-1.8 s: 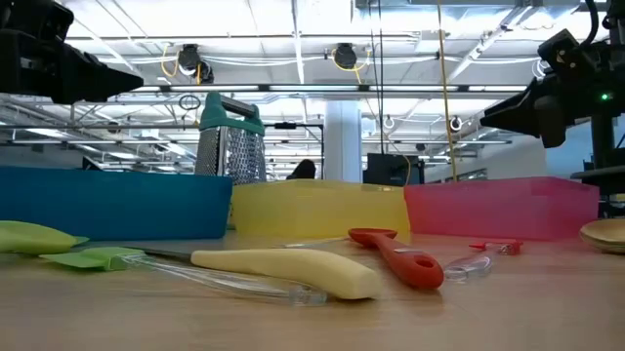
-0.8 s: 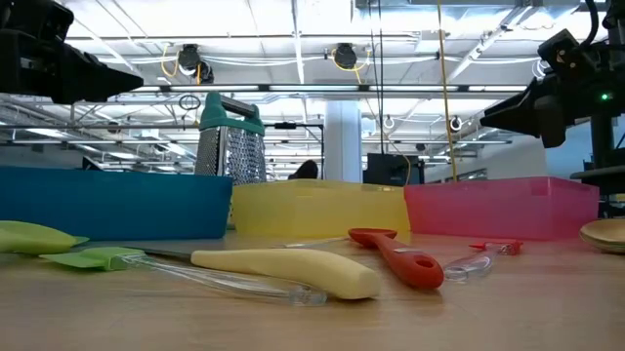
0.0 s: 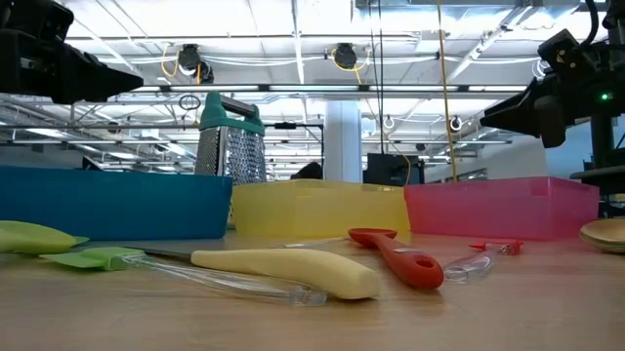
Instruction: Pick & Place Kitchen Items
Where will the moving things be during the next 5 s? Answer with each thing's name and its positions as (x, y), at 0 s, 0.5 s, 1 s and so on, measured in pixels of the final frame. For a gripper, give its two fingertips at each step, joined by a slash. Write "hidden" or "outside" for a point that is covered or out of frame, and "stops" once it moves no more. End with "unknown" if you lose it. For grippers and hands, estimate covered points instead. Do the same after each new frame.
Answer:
robot's right gripper: (483, 131)/(486, 123) (483, 131)/(486, 123) (483, 131)/(486, 123) (483, 131)/(486, 123) (483, 131)/(486, 123) (483, 131)/(486, 123) (483, 131)/(486, 123) (483, 131)/(486, 123) (478, 121)/(480, 120) (479, 67)/(479, 73) (479, 67)/(479, 73)

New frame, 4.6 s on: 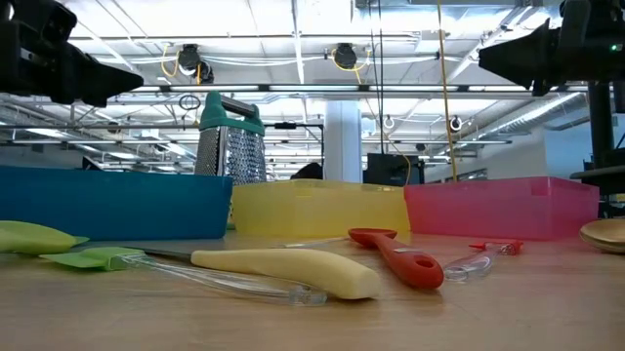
robot's left gripper: (143, 80)/(142, 79) (144, 80)/(142, 79) (144, 80)/(142, 79) (144, 76)/(143, 75) (147, 71)/(146, 68) (148, 74)/(147, 72) (146, 36)/(134, 23) (199, 11)/outside outside outside outside
robot's right gripper: (479, 67)/(479, 74) (479, 67)/(479, 73) (479, 67)/(479, 73) (479, 67)/(479, 73) (479, 66)/(479, 74) (489, 35)/(491, 44) (486, 33)/(477, 46) (466, 10)/(452, 26) (436, 26)/(419, 39) (419, 45)/(403, 53) (418, 45)/(403, 50)

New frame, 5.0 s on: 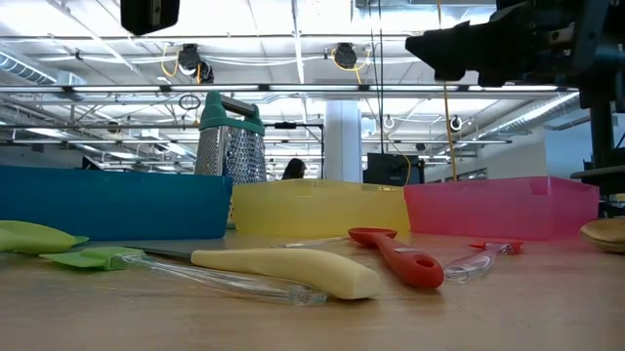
lime green spoon: (29, 237) (29, 237) (29, 237) (29, 237) (27, 237) (51, 239) (92, 183) (124, 115) hidden hidden hidden
green spatula with clear handle: (182, 273) (182, 273) (182, 273) (182, 273) (182, 273) (182, 273) (193, 275) stops
robot's left gripper: outside (171, 60)/(193, 35) (27, 172)/(74, 163) outside outside (5, 256)/(12, 257) (129, 194)/(134, 193) (164, 109)/(167, 110) (184, 129)/(185, 131) (133, 178)/(133, 180) (147, 212)/(148, 215)
robot's right gripper: (418, 45)/(403, 50) (418, 46)/(404, 46) (418, 47)/(404, 45) (418, 50)/(404, 47) (418, 53)/(404, 51) (419, 57)/(404, 57) (419, 59)/(404, 59) (419, 60)/(404, 60) (420, 64)/(404, 64) (422, 71)/(406, 70) (422, 70)/(406, 69)

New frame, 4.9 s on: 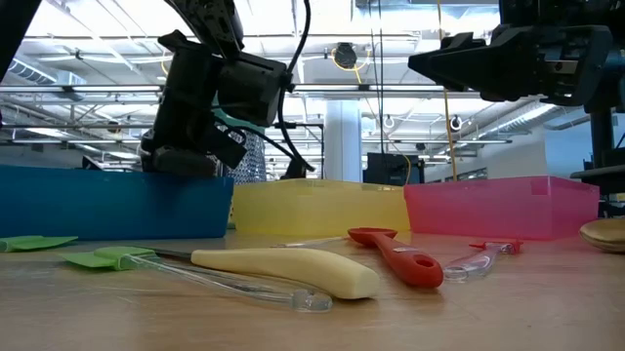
dark brown wooden spoon: hidden hidden hidden hidden hidden hidden hidden hidden hidden (19, 130) (66, 131)
robot's left gripper: (148, 214)/(148, 217) (125, 192)/(126, 198) (103, 111)/(113, 112) outside outside outside outside outside outside outside (12, 102)/(15, 101)

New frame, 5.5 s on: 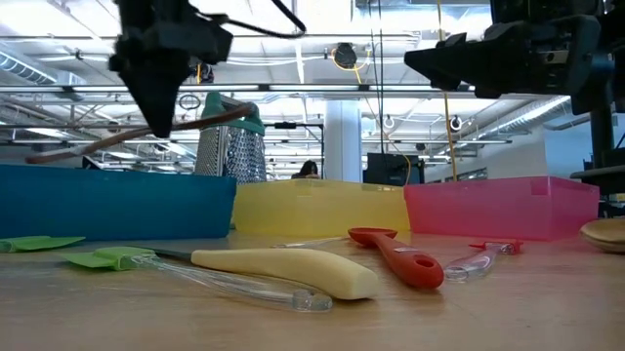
robot's left gripper: (156, 137)/(158, 137) (141, 160)/(142, 161) (82, 216)/(83, 218) (94, 221)/(96, 225) (164, 150)/(168, 151) (234, 86)/(239, 83) (280, 43)/(288, 33) (301, 10)/outside (243, 79)/(247, 73) (221, 57)/(225, 50) (196, 42)/(200, 34)
robot's right gripper: (418, 63)/(402, 65) (419, 69)/(403, 72) (419, 70)/(402, 73) (419, 71)/(402, 74) (418, 69)/(402, 72) (418, 71)/(402, 73) (417, 52)/(401, 58) (416, 53)/(401, 61) (434, 50)/(411, 59) (365, 71)/(340, 83) (383, 186)/(335, 191)

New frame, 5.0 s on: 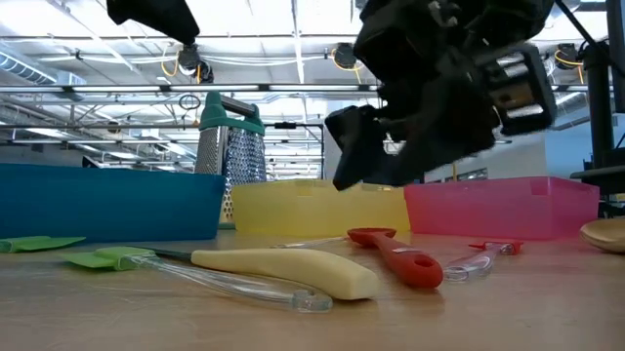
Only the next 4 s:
red spoon: (398, 255) (398, 255) (387, 255) (342, 246) (350, 246) (328, 226) (303, 167) (300, 162) (297, 158)
green spatula with clear handle: (194, 276) (194, 276) (191, 278) (176, 286) stops
knife with cream handle: (266, 265) (266, 265) (263, 266) (252, 272) stops
robot's left gripper: (196, 42)/(200, 34) (196, 39)/(199, 31) (195, 41)/(198, 33) (195, 41)/(198, 34) (195, 41)/(198, 34) (199, 50)/(203, 44) (229, 93)/(235, 92) (279, 146)/(282, 149) (288, 131)/(292, 132)
robot's right gripper: (383, 186)/(335, 191) (405, 247)/(353, 239) (381, 261)/(347, 252) (374, 261)/(360, 258) (375, 261)/(365, 259) (346, 232)/(341, 230) (311, 175)/(309, 173) (300, 162)/(298, 161) (300, 164)/(299, 163)

